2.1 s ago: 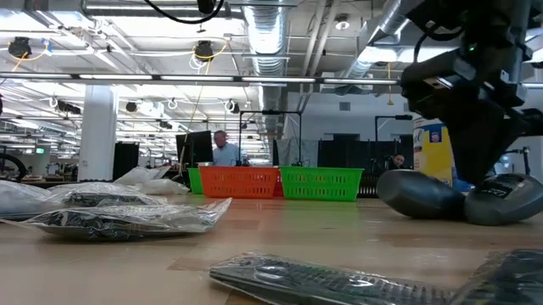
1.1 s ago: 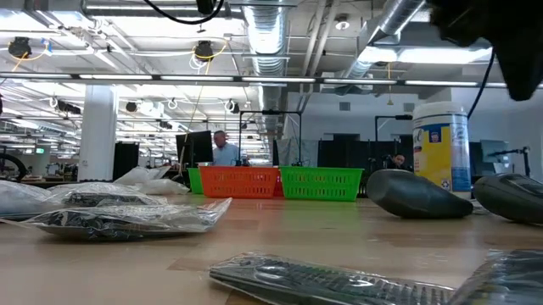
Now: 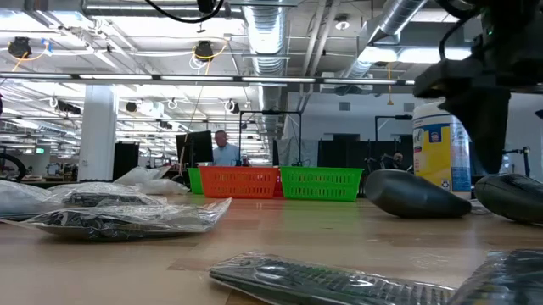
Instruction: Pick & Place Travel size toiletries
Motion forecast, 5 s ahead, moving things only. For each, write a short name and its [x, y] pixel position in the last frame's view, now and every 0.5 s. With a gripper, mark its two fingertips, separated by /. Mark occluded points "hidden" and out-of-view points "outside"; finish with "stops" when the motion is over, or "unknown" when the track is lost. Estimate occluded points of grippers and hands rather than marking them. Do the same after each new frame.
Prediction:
dark gray labeled bottle: [521, 199] [522, 199] [524, 199] [522, 199] [523, 199] [525, 197] [517, 178] [480, 139] [402, 92] hidden hidden
robot's left gripper: outside outside outside outside outside outside outside outside outside [235, 10]/[236, 9] [234, 15]/outside
robot's right gripper: [495, 175]/outside [485, 202]/outside [473, 202]/[537, 207] [494, 203]/outside [486, 214]/outside [497, 218]/outside [477, 185]/[517, 194] [446, 150]/[481, 161] [351, 81]/[378, 101] [302, 24]/[322, 50] outside/[279, 2]

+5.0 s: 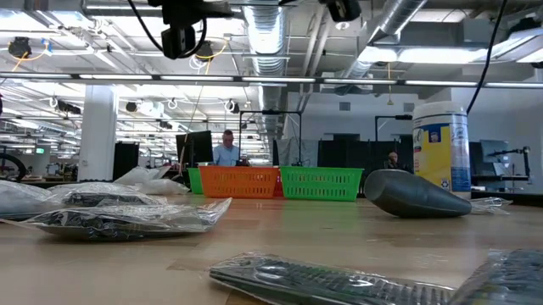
robot's left gripper: [234, 15]/outside [232, 37]/outside [237, 12]/outside outside outside outside outside [254, 6]/outside outside outside outside
robot's right gripper: outside/[279, 2] outside/[276, 13] outside/[278, 17] outside/[274, 8] outside/[276, 9] outside/[277, 13] outside/[275, 16] outside/[270, 9] outside outside outside

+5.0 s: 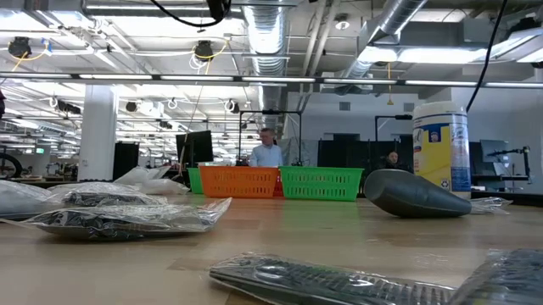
dark gray labeled bottle: hidden hidden hidden hidden hidden hidden hidden hidden hidden [319, 86] [326, 141]
robot's left gripper: outside outside outside outside outside outside outside outside [311, 45]/[313, 22] [328, 103]/[335, 94] [325, 156]/[329, 157]
robot's right gripper: outside outside outside outside outside outside outside outside outside/[376, 15] outside/[415, 2] outside/[422, 29]

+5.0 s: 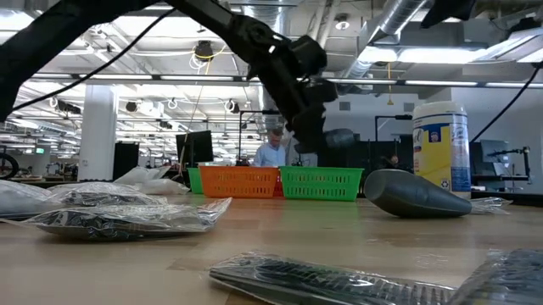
dark gray labeled bottle: [326, 141] [323, 147] [321, 153] [322, 161] [322, 175] [324, 186] stops
robot's left gripper: [325, 156]/[329, 157] [320, 161]/[323, 165] [321, 170]/[324, 174] [321, 176]/[324, 180] [321, 175]/[325, 180] [321, 156]/[326, 161] [322, 106]/[331, 105] [319, 71]/[331, 64] [321, 41]/[332, 30] [307, 18]/[316, 1] [254, 21]/outside
robot's right gripper: outside/[422, 29] outside/[398, 22] outside/[395, 25] outside/[395, 25] outside/[395, 25] outside/[395, 24] outside/[396, 25] outside/[400, 28] [406, 8]/[406, 38] [381, 20]/[386, 52] [348, 7]/[361, 47]

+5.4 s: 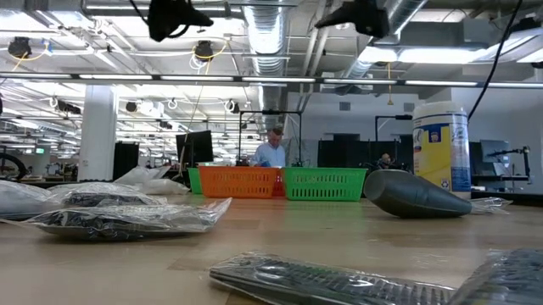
plastic-wrapped black hairbrush: [103, 201] [103, 201] [103, 201] [103, 201] [103, 201] [103, 201] [103, 201] [110, 201] [120, 202] [134, 203] [141, 203]
robot's left gripper: [211, 24]/outside [175, 68]/[180, 35] [113, 128]/[127, 98] [50, 168]/[75, 142] [66, 178]/[90, 153] [76, 177]/[104, 153] [61, 181]/[93, 156] [71, 203]/[102, 182] [106, 207]/[135, 184] [135, 199]/[157, 178] [133, 197]/[152, 175]
robot's right gripper: outside/[319, 27] outside/[286, 37] outside/[273, 41] stops

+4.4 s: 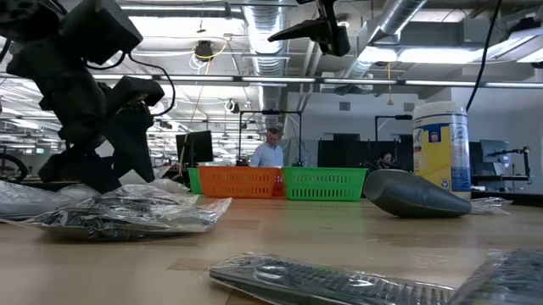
plastic-wrapped black hairbrush: [132, 202] [140, 203] [143, 204] [146, 205] [156, 182] [174, 124] [193, 76] [199, 39] [219, 3] hidden hidden
robot's left gripper: [129, 203]/[152, 183] [133, 197]/[153, 174] [144, 209]/[157, 192] [149, 204]/[153, 197] [151, 190]/[151, 190] [184, 93]/[184, 93] [191, 53]/[191, 53] [191, 21]/[191, 20] outside outside outside
robot's right gripper: outside/[270, 39] outside/[270, 39] outside/[270, 40] outside/[270, 40] outside/[270, 40] outside/[270, 40] outside/[268, 37] outside/[267, 38] outside/[251, 17] outside/[246, 8] outside

